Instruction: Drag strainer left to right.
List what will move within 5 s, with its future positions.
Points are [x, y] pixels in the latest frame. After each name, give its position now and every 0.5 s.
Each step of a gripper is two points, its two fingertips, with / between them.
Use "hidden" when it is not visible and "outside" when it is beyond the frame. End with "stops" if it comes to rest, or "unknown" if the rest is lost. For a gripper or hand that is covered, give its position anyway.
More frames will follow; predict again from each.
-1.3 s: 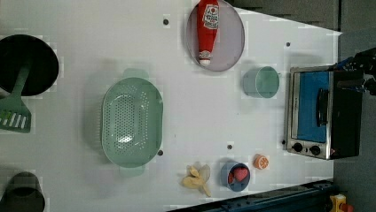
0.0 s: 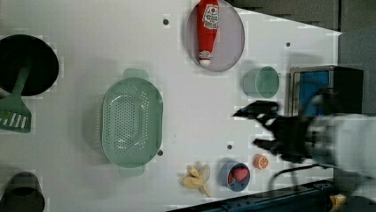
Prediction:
green oval strainer: [132, 122] [132, 122] [132, 122] [136, 122] [147, 123] [154, 119] [168, 115] [194, 110] [218, 106] [233, 107] [235, 107]
black two-finger gripper: [233, 115]/[253, 142] [172, 114]/[187, 147] [156, 99]/[162, 131] [152, 105]/[157, 134] [153, 107]/[157, 135] [159, 103]/[163, 131] [174, 99]/[177, 126] [201, 95]/[203, 121] [226, 92]/[226, 117] [238, 95]/[239, 118] [240, 93]/[244, 116]

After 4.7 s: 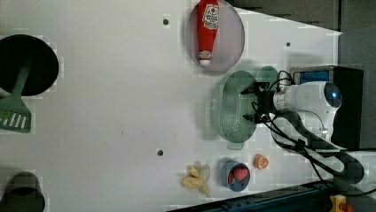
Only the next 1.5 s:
black two-finger gripper: [240, 93]/[242, 116] [243, 91]/[249, 114] [268, 74]/[281, 98] [316, 53]/[333, 78]

